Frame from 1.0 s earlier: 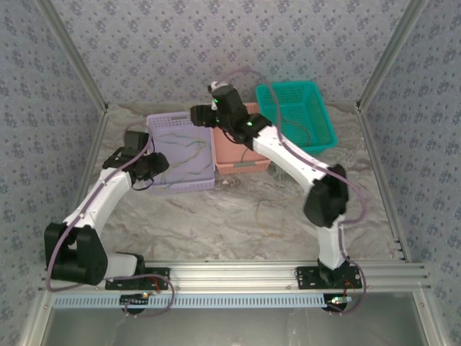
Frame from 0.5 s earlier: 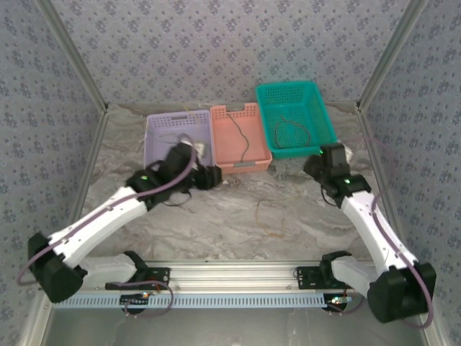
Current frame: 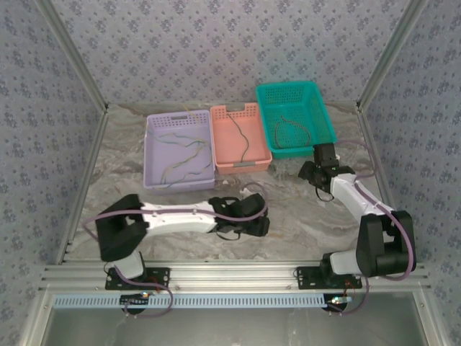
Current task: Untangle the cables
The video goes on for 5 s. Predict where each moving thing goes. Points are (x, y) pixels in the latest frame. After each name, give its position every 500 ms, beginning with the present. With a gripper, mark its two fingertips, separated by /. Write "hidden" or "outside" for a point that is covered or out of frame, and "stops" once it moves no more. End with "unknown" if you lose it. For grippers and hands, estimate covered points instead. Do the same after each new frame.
thin yellow cable: (264, 220) (266, 221) (269, 223) (268, 222) (267, 217) (268, 190) (271, 151) (266, 122) (237, 133) (208, 143) (184, 153)
robot's left gripper: (247, 222)/(263, 225) (284, 218)/(298, 220) (278, 223)/(287, 226) (272, 232)/(272, 232) (243, 234)/(243, 234) (224, 225)/(224, 225) (208, 218)/(208, 218) (167, 209)/(167, 209) (165, 172)/(165, 172) (166, 165)/(166, 165) (149, 163)/(168, 146)
robot's right gripper: (306, 172)/(320, 180) (307, 166)/(322, 174) (316, 168)/(331, 177) (310, 172)/(325, 181) (296, 168)/(310, 176) (290, 172)/(296, 176) (297, 163)/(297, 164) (267, 82)/(268, 82) (196, 92)/(197, 92) (187, 117)/(188, 117) (186, 117)/(202, 116)

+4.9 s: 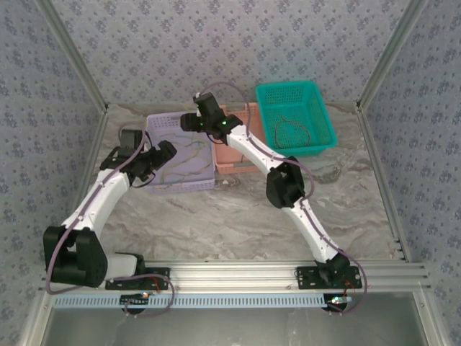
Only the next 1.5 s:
robot's left gripper: (153, 168)/(171, 152) (127, 155)/(147, 137) (101, 198)/(124, 180) (121, 188)/(145, 179)
robot's right gripper: (184, 121)/(199, 120) (221, 103)/(249, 104) (328, 169)/(355, 179) (317, 174)/(342, 180)

